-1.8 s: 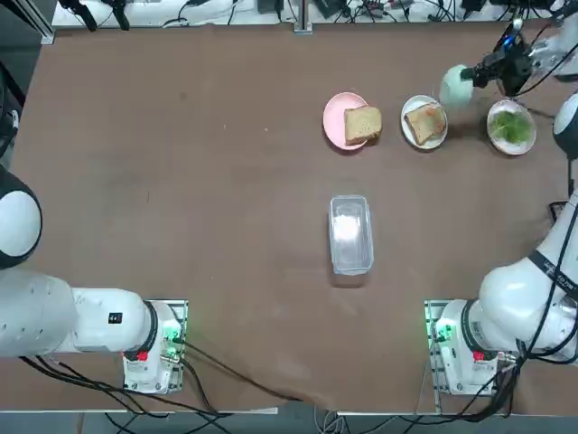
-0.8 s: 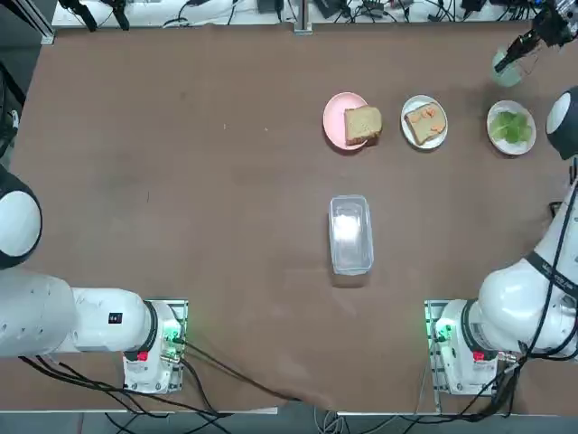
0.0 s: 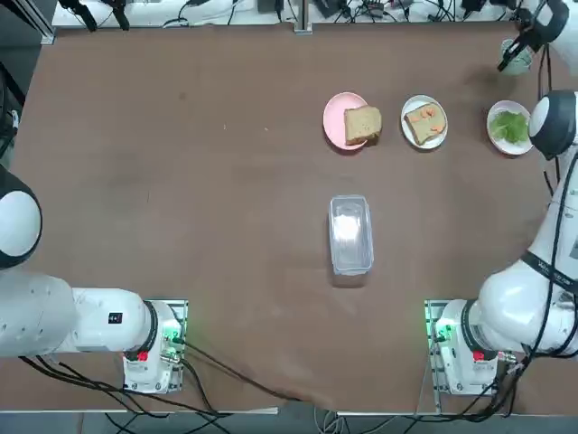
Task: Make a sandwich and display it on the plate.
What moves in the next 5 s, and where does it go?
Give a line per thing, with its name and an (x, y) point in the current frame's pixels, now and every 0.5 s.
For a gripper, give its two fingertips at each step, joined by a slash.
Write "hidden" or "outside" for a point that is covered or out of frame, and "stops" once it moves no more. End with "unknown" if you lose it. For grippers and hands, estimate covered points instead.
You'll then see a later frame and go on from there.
light green bowl: (516, 57) (512, 57) (508, 56) (504, 61) stops
right gripper: (499, 68)/(501, 70) (495, 68)/(498, 70) (492, 68)/(495, 70) (488, 70)/(491, 71) (489, 61)/(494, 63) (494, 27)/(506, 23) outside (438, 32)/(461, 33) (419, 56)/(442, 58) (400, 80)/(422, 83) (424, 92)/(445, 92)

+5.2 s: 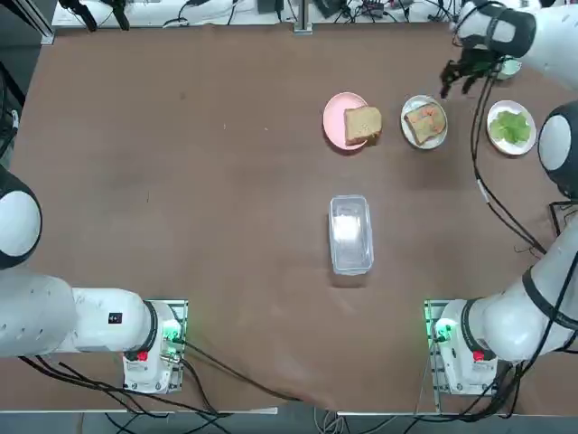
green lettuce leaf: (510, 127) (510, 127) (510, 127) (510, 127) (510, 127) (510, 127) (510, 127) (510, 127) (511, 124) (510, 99) (510, 74)
right gripper: (443, 97)/(463, 93) (489, 107)/(507, 100) (500, 116)/(514, 109) (511, 125)/(522, 118) (512, 135)/(522, 127) (510, 138)/(519, 132) (509, 140)/(517, 135) (510, 140)/(514, 138) (514, 132)/(517, 130) (514, 105)/(517, 103) (514, 78)/(517, 77)

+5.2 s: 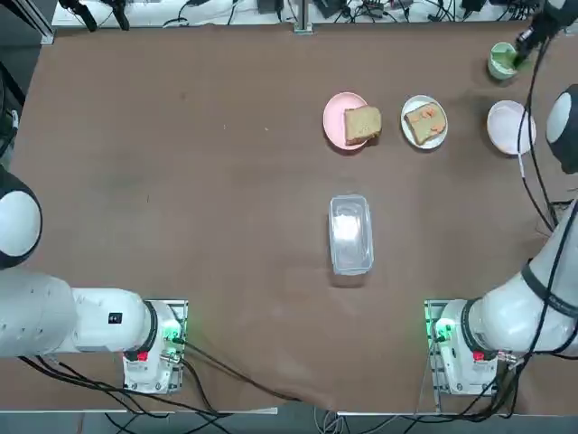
green lettuce leaf: (509, 61) (473, 68) (444, 75) (436, 86) (432, 92) (430, 99) (429, 108) (430, 112) (429, 116) stops
right gripper: (514, 64)/(517, 63) (477, 72)/(481, 72) (448, 81)/(451, 80) (439, 90)/(443, 89) (435, 96)/(439, 95) (434, 103)/(438, 102) (435, 110)/(438, 109) (436, 113)/(442, 112) (434, 116)/(445, 113) (431, 111)/(450, 106) (429, 84)/(453, 78)

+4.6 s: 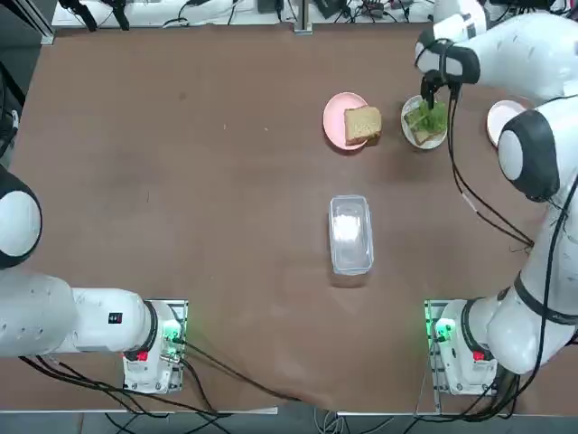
right gripper: (431, 108)/(451, 103) (429, 76)/(454, 70) (414, 78)/(437, 79) (399, 81)/(421, 88) (385, 83)/(404, 97) (380, 93)/(398, 108) (372, 107)/(390, 120) (372, 108)/(389, 121) (371, 111)/(388, 123) stops

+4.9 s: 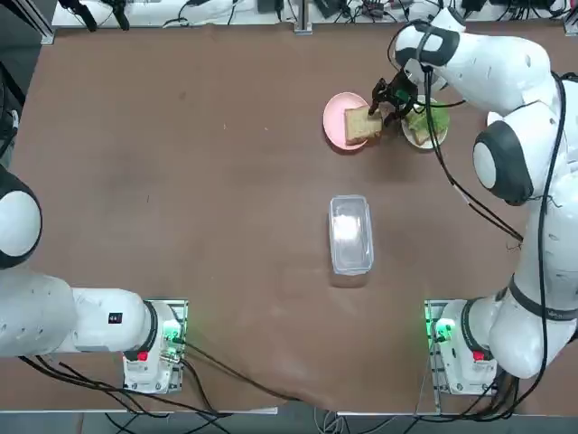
plain bread slice: (362, 125) (362, 125) (361, 124) (360, 120) (364, 109) (383, 91) (400, 87) (414, 96) (428, 105) (434, 111) (434, 114)
right gripper: (370, 114)/(386, 126) (370, 115)/(385, 127) (370, 118)/(380, 126) (372, 115)/(377, 121) (375, 98)/(380, 104) (396, 79)/(401, 85) (414, 74)/(419, 80) (428, 83)/(433, 88) (443, 91)/(448, 96) (450, 97)/(455, 102) (450, 101)/(455, 105)

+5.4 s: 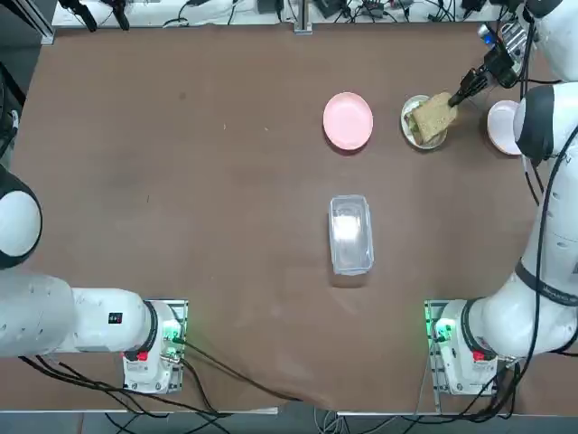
right gripper: (450, 103)/(454, 108) (449, 104)/(453, 109) (447, 105)/(452, 110) (447, 100)/(452, 106) (450, 89)/(457, 94) (455, 74)/(466, 78) (465, 52)/(480, 52) (478, 25)/(496, 24) outside outside outside

